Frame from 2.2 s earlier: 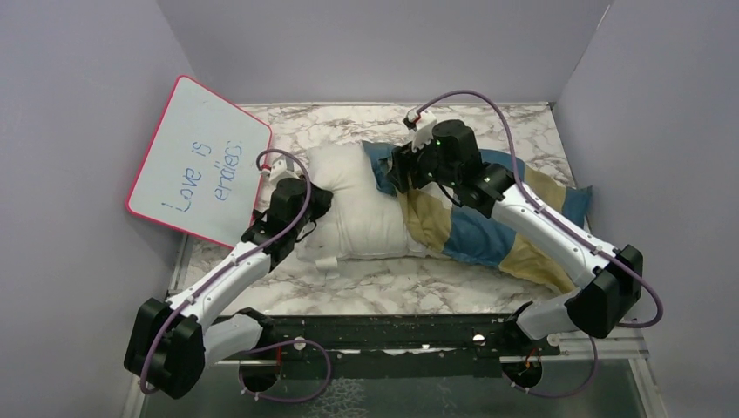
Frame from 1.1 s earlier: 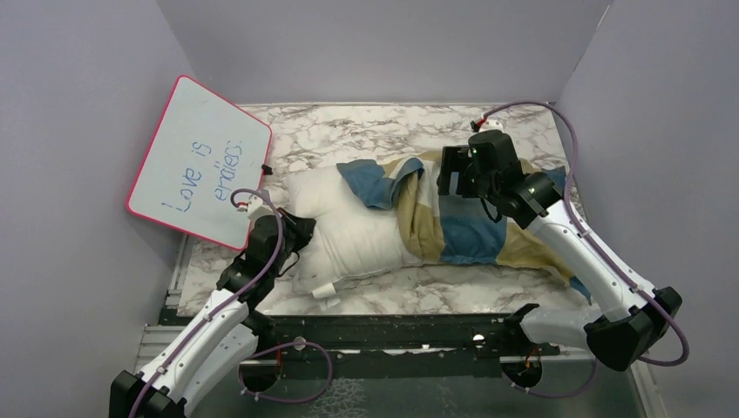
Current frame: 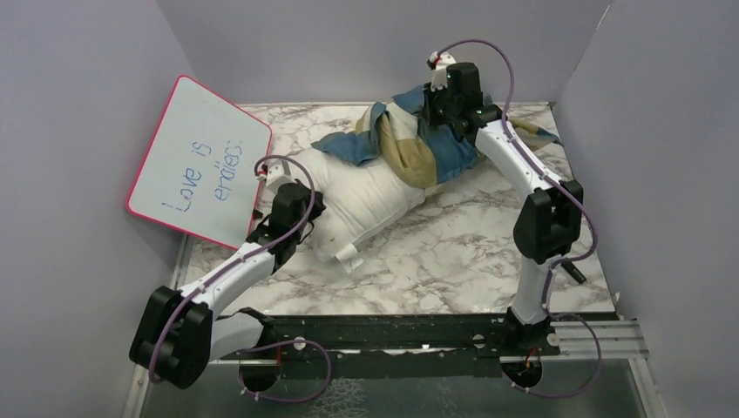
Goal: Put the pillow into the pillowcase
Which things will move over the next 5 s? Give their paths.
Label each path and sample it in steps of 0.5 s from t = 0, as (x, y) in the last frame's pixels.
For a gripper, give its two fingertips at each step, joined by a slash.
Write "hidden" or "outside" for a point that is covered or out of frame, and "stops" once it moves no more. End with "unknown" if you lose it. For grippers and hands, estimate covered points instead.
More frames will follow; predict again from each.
white pillow: (381, 185) (372, 182) (372, 182) (378, 173) (379, 168) (386, 168) (394, 169) stops
blue, tan and cream pillowcase: (430, 136) (432, 132) (436, 132) (444, 130) (460, 138) (464, 137) (464, 135) (462, 139) (455, 139) stops
robot's left gripper: (321, 193)/(321, 193) (310, 199)/(332, 190) (324, 235)/(347, 224) (352, 215)/(352, 215) (345, 198)/(345, 198) (343, 200)/(343, 200) (367, 209)/(374, 207) (322, 180)/(340, 172) (319, 143)/(338, 134) (336, 137)/(348, 125) (348, 131)/(355, 121)
robot's right gripper: (420, 113)/(423, 112) (418, 161)/(438, 153) (402, 167)/(419, 156) (378, 176)/(378, 176) (389, 192)/(390, 191) (383, 201)/(391, 191) (380, 200)/(391, 184) (392, 166)/(417, 143) (391, 213)/(391, 212) stops

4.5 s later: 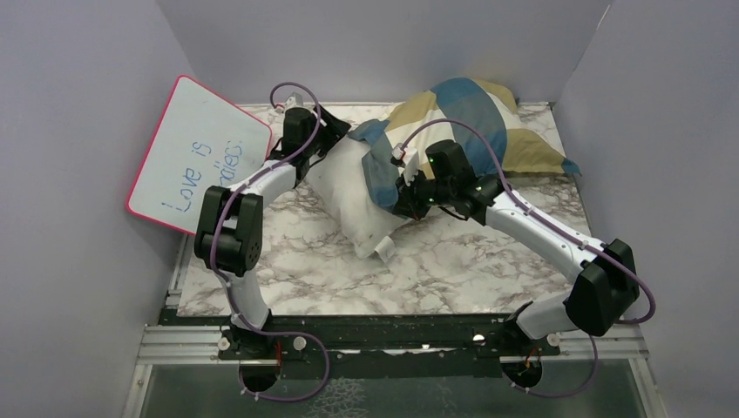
white pillow: (397, 171) (397, 171) (397, 171) (391, 173) (385, 179) (383, 180) (383, 180) (383, 178) (384, 166) (385, 149) (389, 132)
blue, tan and cream pillowcase: (455, 139) (455, 139) (455, 139) (446, 140) (425, 148) (418, 155) (417, 159) (416, 159) (420, 150) (426, 136) (459, 112)
robot's left gripper: (335, 137)/(348, 125) (348, 131)/(355, 122) (354, 130)/(358, 125) (332, 114)/(332, 114) (301, 134)/(301, 134) (287, 130)/(298, 129) (330, 140)/(348, 153) (374, 204)/(379, 241) (377, 236)/(373, 267) (362, 198)/(362, 198) (372, 109)/(373, 109)
robot's right gripper: (392, 211)/(392, 211) (392, 213)/(392, 213) (392, 213)/(392, 213) (393, 221)/(393, 221) (385, 232)/(385, 232) (391, 256)/(398, 247) (406, 192)/(429, 185) (424, 172)/(447, 175) (424, 180)/(446, 183) (429, 178)/(451, 178) (449, 170)/(458, 170)

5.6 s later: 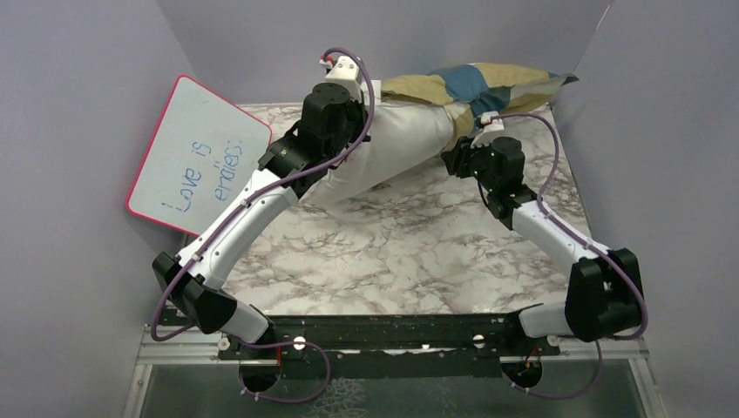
white pillow: (378, 143) (376, 145) (374, 149) (372, 153) (371, 177) (369, 204) (368, 201) (361, 200) (354, 198) (356, 192) (360, 184)
blue, tan and cream pillowcase: (478, 97) (478, 100) (477, 107) (476, 114) (465, 139) (452, 167) (447, 165) (441, 160) (441, 159) (440, 160) (445, 164)
robot's left gripper: (364, 114)/(365, 114) (360, 116)/(361, 116) (341, 125)/(341, 125) (333, 125)/(334, 125) (314, 120)/(315, 120) (303, 168)/(303, 168) (283, 155)/(308, 153) (321, 161)/(347, 174) (366, 189)/(388, 212) (377, 186)/(377, 186) (375, 171)/(375, 171)
robot's right gripper: (444, 152)/(455, 151) (440, 138)/(441, 138) (420, 147)/(420, 147) (405, 160)/(405, 160) (412, 130)/(412, 130) (377, 145)/(377, 145) (386, 149)/(397, 142) (422, 180)/(434, 170) (420, 209)/(434, 198) (427, 188)/(427, 188) (393, 191)/(393, 191)

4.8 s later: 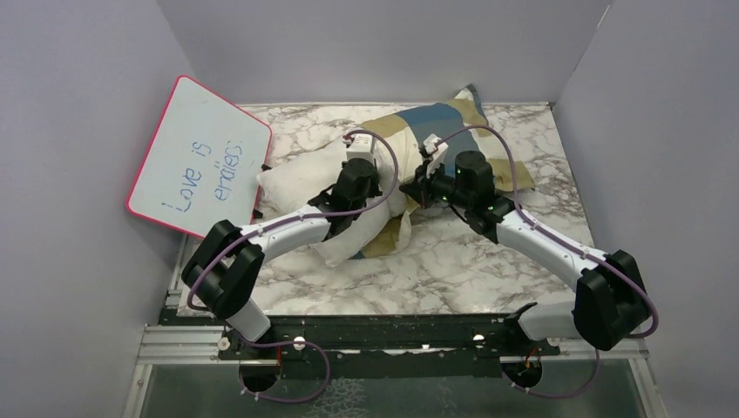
white pillow: (358, 188) (366, 177) (365, 177) (367, 180) (365, 182) (365, 182) (365, 181) (365, 179) (366, 177) (356, 181) (342, 188)
blue, tan and cream pillowcase: (441, 161) (453, 172) (456, 172) (457, 171) (456, 171) (456, 171) (455, 164) (454, 156) (453, 149) (441, 153) (427, 156)
robot's left gripper: (376, 173)/(376, 173) (372, 166)/(372, 166) (346, 155)/(369, 152) (285, 170)/(309, 164) (297, 190)/(318, 185) (300, 193)/(320, 187) (309, 194)/(323, 189) (331, 193)/(337, 190) (331, 187)/(344, 185) (338, 178)/(354, 186) (342, 178)/(361, 198)
robot's right gripper: (399, 187)/(399, 187) (392, 201)/(392, 200) (408, 201)/(417, 197) (392, 148)/(411, 144) (393, 151)/(411, 143) (401, 142)/(411, 135) (383, 143)/(383, 143) (342, 161)/(342, 161) (365, 148)/(365, 148) (354, 137)/(354, 137) (359, 159)/(371, 152)

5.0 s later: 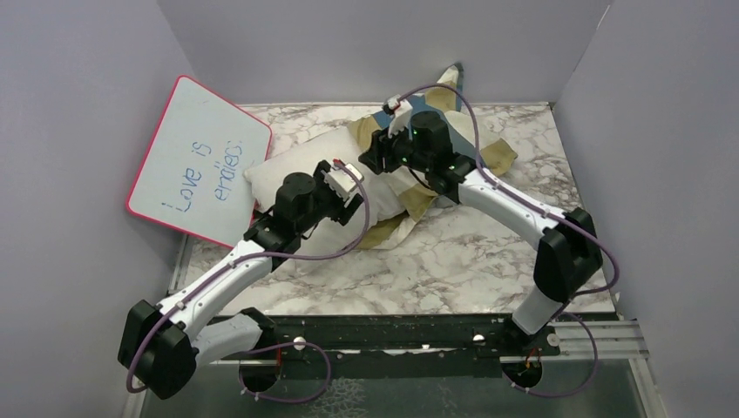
white pillow: (342, 188) (339, 184) (341, 176) (348, 169) (354, 165) (356, 165) (356, 167) (358, 172) (359, 176) (361, 180) (363, 184)
blue, tan and cream pillowcase: (427, 156) (425, 152) (424, 144) (426, 134) (430, 133) (434, 137) (435, 138) (438, 140) (441, 142) stops
robot's left gripper: (342, 178)/(361, 198) (374, 187)/(386, 215) (380, 189)/(380, 189) (393, 168)/(393, 168) (395, 154)/(395, 154) (393, 160)/(393, 160) (374, 164)/(398, 166) (305, 157)/(336, 151) (333, 168)/(333, 168) (337, 168)/(337, 168) (339, 167)/(339, 167)
robot's right gripper: (359, 158)/(370, 151) (410, 185)/(426, 184) (416, 211)/(431, 214) (409, 203)/(417, 207) (406, 199)/(406, 199) (402, 228)/(402, 228) (410, 215)/(420, 214) (385, 131)/(403, 125) (360, 132)/(378, 116) (361, 121)/(371, 111) (359, 121)/(359, 121)

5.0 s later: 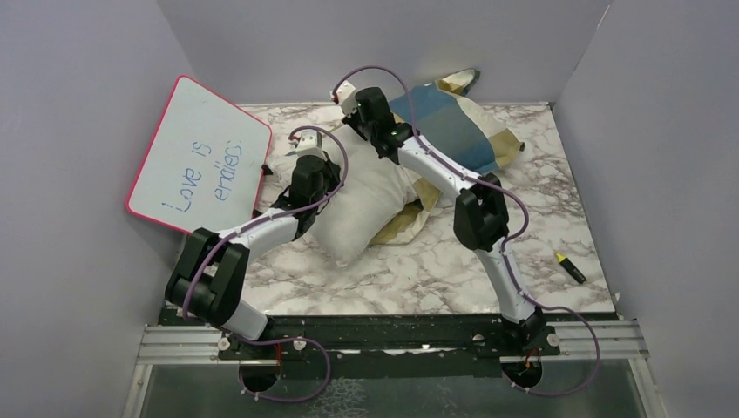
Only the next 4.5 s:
white pillow: (363, 184) (363, 184) (365, 184) (369, 185) (369, 179) (370, 174) (373, 169) (376, 172) (377, 177) (379, 184)
blue, tan and cream pillowcase: (446, 142) (444, 134) (443, 133) (439, 134) (430, 134) (431, 132) (435, 130) (446, 137) (451, 139) (455, 141)
robot's left gripper: (339, 167)/(339, 167) (346, 162)/(346, 162) (350, 162)/(350, 162) (336, 174)/(354, 170) (359, 171)/(386, 184) (382, 183)/(404, 204) (397, 178)/(397, 178) (397, 171)/(397, 171) (389, 174)/(410, 169) (313, 163)/(336, 154)
robot's right gripper: (359, 121)/(359, 121) (344, 139)/(344, 139) (343, 142)/(343, 142) (364, 162)/(381, 153) (432, 189)/(451, 190) (431, 210)/(447, 216) (418, 221)/(418, 221) (406, 241)/(406, 241) (410, 229)/(421, 226) (379, 192)/(407, 174)

